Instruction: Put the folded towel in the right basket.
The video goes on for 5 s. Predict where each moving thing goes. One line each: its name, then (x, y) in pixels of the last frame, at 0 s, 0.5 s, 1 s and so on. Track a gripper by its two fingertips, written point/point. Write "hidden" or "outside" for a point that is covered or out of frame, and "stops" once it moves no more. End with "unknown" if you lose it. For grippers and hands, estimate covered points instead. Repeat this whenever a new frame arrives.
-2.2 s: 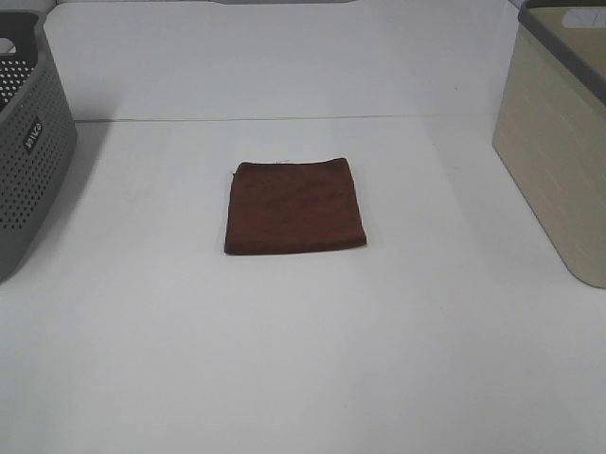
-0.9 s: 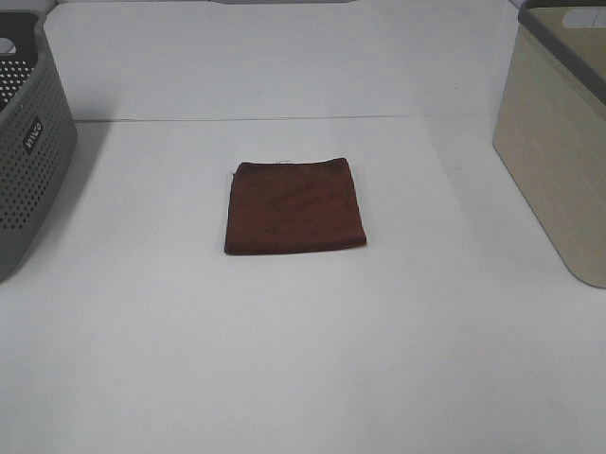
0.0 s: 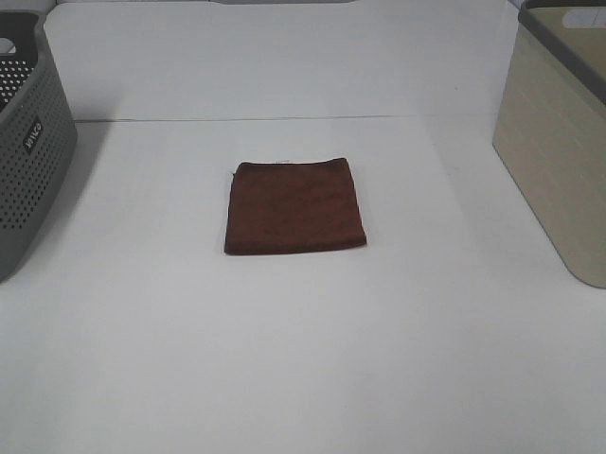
black robot gripper: outside outside outside outside outside (457, 112)/(518, 113) (399, 118)/(452, 117) (358, 153)/(405, 157) (328, 191)/(370, 202) (321, 199)/(355, 205) (328, 189)/(333, 188)

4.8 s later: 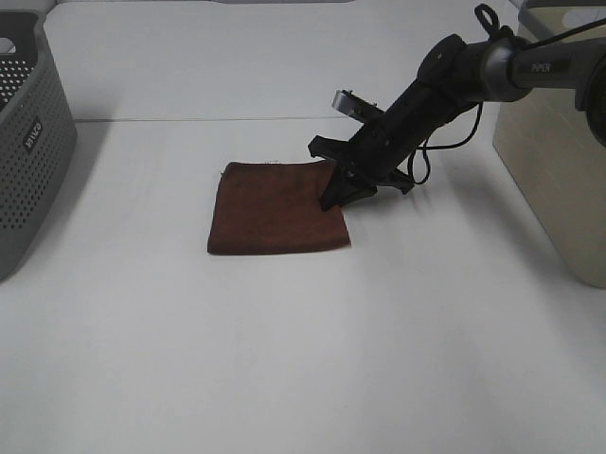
folded brown towel: (279, 208) (313, 186) (423, 98) (519, 43) (574, 47) (587, 49) hidden hidden hidden hidden hidden
black robot gripper: (323, 208)/(329, 206) (340, 156)/(344, 157) (429, 55)/(434, 57) outside outside outside outside outside outside outside outside

